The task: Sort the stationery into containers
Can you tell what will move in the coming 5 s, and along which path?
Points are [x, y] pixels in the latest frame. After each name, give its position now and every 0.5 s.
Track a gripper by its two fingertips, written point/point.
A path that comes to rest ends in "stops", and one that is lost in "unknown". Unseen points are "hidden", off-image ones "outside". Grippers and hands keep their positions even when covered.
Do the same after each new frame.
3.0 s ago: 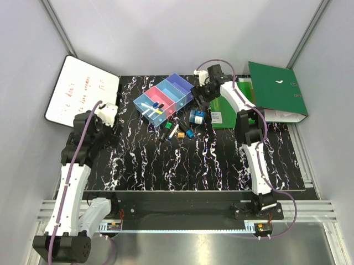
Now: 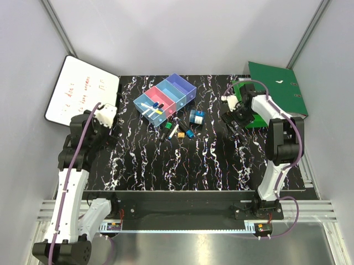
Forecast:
robot's right gripper: [230, 135]/[241, 127] [234, 140]/[246, 132] [237, 139]/[249, 131] [237, 134]/[249, 126] [233, 128]/[245, 118] [204, 89]/[213, 76] [173, 103]/[180, 90] [155, 101]/[163, 90] [150, 106]/[157, 96] [152, 112]/[157, 105] [153, 116]/[157, 110]

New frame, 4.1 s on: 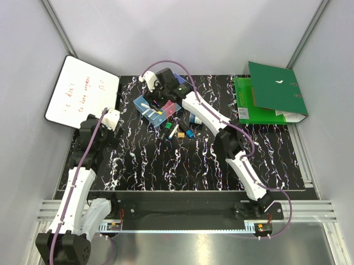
white marker with yellow cap: [152, 108] [152, 108] [152, 108] [151, 108] [153, 108] [164, 109] [186, 120] [195, 112] hidden hidden hidden
robot's right gripper: [150, 107]/[157, 98] [152, 112]/[157, 106] [153, 115]/[157, 110] [154, 113]/[155, 112] [155, 112]/[156, 111] [169, 109]/[170, 107] [194, 127]/[195, 126] [198, 112]/[200, 111] [192, 95]/[193, 94] [191, 87]/[192, 86] [186, 81]/[188, 80]

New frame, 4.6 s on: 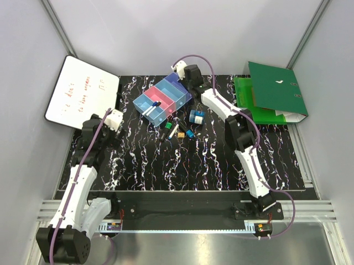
four-compartment organizer: [164, 100] [164, 100] [164, 100] [165, 100] [168, 101] [171, 103] stops
robot's right gripper: [190, 84]/[191, 83] [186, 83]/[187, 82] [186, 86]/[187, 85] [185, 89]/[187, 87] [188, 94]/[191, 91] [192, 98]/[194, 96] [192, 100]/[194, 98] [196, 96]/[198, 94] [196, 90]/[199, 87] [190, 93]/[195, 89] [186, 97]/[190, 92]

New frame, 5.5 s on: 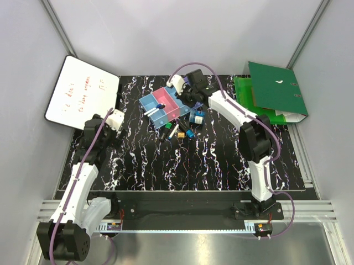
four-compartment organizer: [171, 103] [171, 103] [171, 103] [172, 102] [173, 98] [174, 95] [174, 95] [173, 96] [173, 96] [173, 96] [175, 98]
white marker with blue cap: [153, 110] [153, 110] [153, 110] [153, 109] hidden hidden [150, 97] stops
white marker with black cap: [157, 111] [157, 111] [157, 111] hidden hidden hidden [153, 99] stops
robot's right gripper: [183, 104]/[184, 103] [169, 119]/[169, 119] [164, 124]/[164, 124] [160, 122]/[160, 122] [157, 115]/[157, 115] [154, 111]/[154, 111] [161, 103]/[161, 103] [179, 89]/[179, 89] [180, 90]/[180, 90] [184, 95]/[184, 95] [187, 99]/[187, 99]

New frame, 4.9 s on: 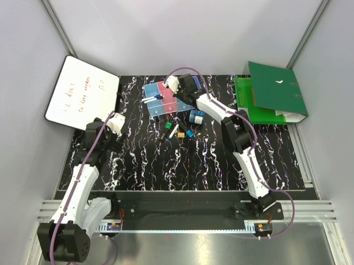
four-compartment organizer: [174, 97] [178, 101] [178, 101] [178, 101] [179, 104] stops
white marker with blue cap: [151, 98] [153, 101] [153, 101] [153, 101] [154, 104] [154, 104] [154, 104] [154, 104] hidden hidden hidden
robot's left gripper: [99, 132]/[118, 140] [100, 132]/[118, 140] [99, 131]/[118, 140] [99, 131]/[118, 140] [99, 131]/[118, 140] [102, 130]/[120, 139] [118, 113]/[134, 126] [142, 93]/[151, 109] [149, 92]/[154, 108] [150, 96]/[154, 111] [150, 97]/[154, 109]
robot's right gripper: [185, 97]/[185, 97] [189, 103]/[189, 103] [187, 105]/[187, 105] [187, 105]/[187, 105] [187, 110]/[187, 110] [186, 110]/[189, 105] [190, 92]/[196, 85] [200, 82]/[206, 75] stops

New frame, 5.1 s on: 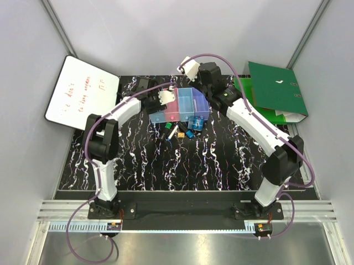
robot's left gripper: [150, 97]/[154, 109] [150, 100]/[153, 109] [152, 103]/[152, 106] [152, 103]/[152, 105] [152, 102]/[153, 103] [154, 105]/[155, 105] [154, 107]/[156, 107] [153, 106]/[159, 108] [156, 101]/[163, 103] [158, 118]/[167, 125] [165, 130]/[173, 136]
robot's right gripper: [203, 82]/[208, 75] [203, 82]/[208, 75] [203, 82]/[208, 75] [202, 82]/[208, 75] [202, 82]/[208, 75] [203, 81]/[209, 74] [204, 80]/[210, 74] [204, 81]/[210, 75] [205, 84]/[211, 77] [210, 93]/[216, 86] [212, 90]/[218, 84]

